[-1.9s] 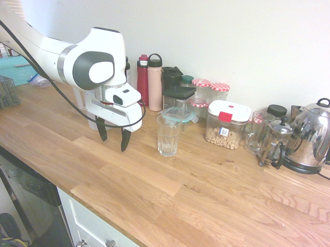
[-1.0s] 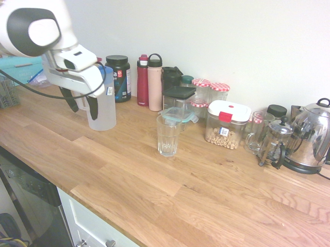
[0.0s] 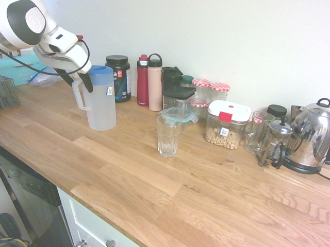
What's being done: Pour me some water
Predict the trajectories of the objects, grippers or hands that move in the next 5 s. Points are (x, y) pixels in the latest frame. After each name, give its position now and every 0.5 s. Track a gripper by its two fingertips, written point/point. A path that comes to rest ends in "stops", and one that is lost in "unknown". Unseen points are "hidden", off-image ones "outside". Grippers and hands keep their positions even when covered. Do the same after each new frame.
translucent pitcher with blue lid: (98, 98) (98, 97) (98, 97) (97, 97) (94, 98) (90, 106) (86, 115) (104, 136) (132, 145) (157, 142) (168, 141)
gripper: (91, 89)/(75, 85) (94, 90)/(78, 86) (91, 88)/(81, 86) (84, 89)/(81, 88) (85, 91)/(83, 90) (74, 88)/(73, 88) (70, 102)/(68, 101) (82, 122)/(80, 121) (131, 144)/(128, 143) (174, 126)/(170, 126) (186, 102)/(183, 102)

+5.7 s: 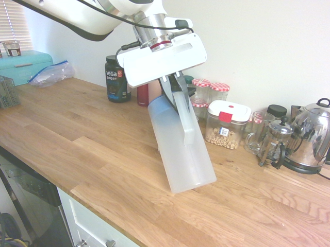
translucent pitcher with blue lid: (181, 140) (184, 140) (185, 137) (169, 119) (155, 136) (122, 118) (84, 69) (88, 79) (92, 89) (96, 96) (96, 96)
gripper: (184, 107)/(182, 108) (186, 104)/(184, 106) (189, 102)/(187, 103) (179, 88)/(176, 89) (157, 117)/(154, 117) (103, 107)/(101, 107) (74, 69)/(73, 69) (81, 80)/(80, 80) (84, 84)/(83, 85) (90, 90)/(89, 91) (91, 89)/(90, 89)

